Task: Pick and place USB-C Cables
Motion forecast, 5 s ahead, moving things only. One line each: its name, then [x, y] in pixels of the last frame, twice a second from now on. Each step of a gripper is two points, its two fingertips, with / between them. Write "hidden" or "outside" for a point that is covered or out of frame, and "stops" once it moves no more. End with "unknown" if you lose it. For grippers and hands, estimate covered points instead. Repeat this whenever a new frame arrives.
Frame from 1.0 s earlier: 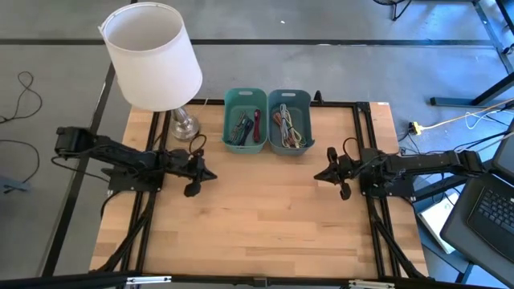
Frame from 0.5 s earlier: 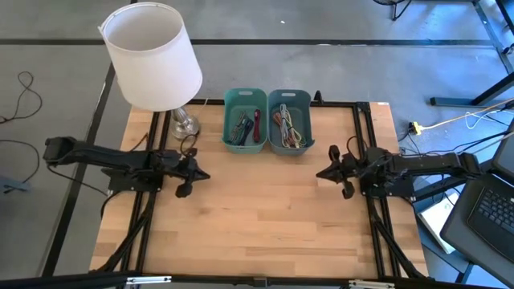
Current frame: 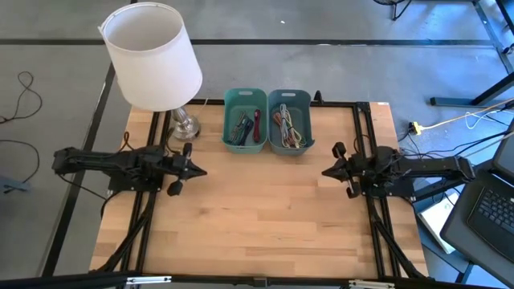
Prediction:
robot's left gripper: [207, 174]/[207, 174] [199, 171]/[199, 171] [200, 164]/[200, 164] [200, 169]/[200, 169] [200, 168]/[200, 168] [203, 162]/[203, 162] [202, 160]/[202, 161] [202, 155]/[202, 156] [206, 163]/[206, 163] stops
robot's right gripper: [322, 173]/[322, 173] [323, 167]/[323, 167] [323, 165]/[323, 165] [323, 166]/[323, 164] [323, 165]/[323, 162] [323, 164]/[322, 162] [322, 164]/[322, 162] [322, 164]/[322, 162] [322, 165]/[322, 162] [323, 169]/[323, 167] [323, 169]/[323, 167]

